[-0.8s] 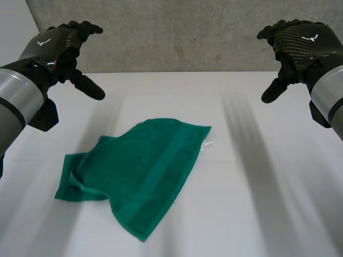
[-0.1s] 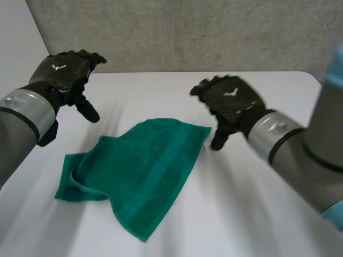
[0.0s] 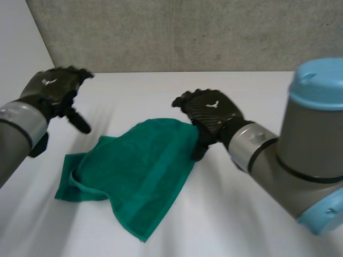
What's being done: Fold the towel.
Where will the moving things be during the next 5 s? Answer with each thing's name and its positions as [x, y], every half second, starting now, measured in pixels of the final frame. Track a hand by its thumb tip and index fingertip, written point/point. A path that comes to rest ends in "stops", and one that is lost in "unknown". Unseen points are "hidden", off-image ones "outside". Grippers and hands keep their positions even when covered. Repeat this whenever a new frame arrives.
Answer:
green towel: [138, 171] [138, 171] [160, 158] [181, 145] [203, 133] [201, 108] [197, 102] [185, 157] [185, 157] [187, 158] [194, 148]
left hand: [88, 131]/[93, 76] [49, 168]/[56, 120] [86, 164]/[89, 125] [124, 160]/[122, 129] [161, 156]/[155, 134] [125, 117]/[124, 94] [98, 100]/[101, 74] [108, 157]/[116, 118] [120, 162]/[130, 117] [123, 179]/[128, 152] [96, 150]/[99, 138]
right hand: [196, 158]/[173, 105] [133, 190]/[114, 142] [162, 159]/[148, 121] [192, 128]/[181, 101] [221, 97]/[214, 80] [249, 86]/[241, 69] [270, 94]/[259, 75] [264, 168]/[243, 133] [258, 180]/[245, 136] [253, 190]/[248, 158] [294, 148]/[285, 131]

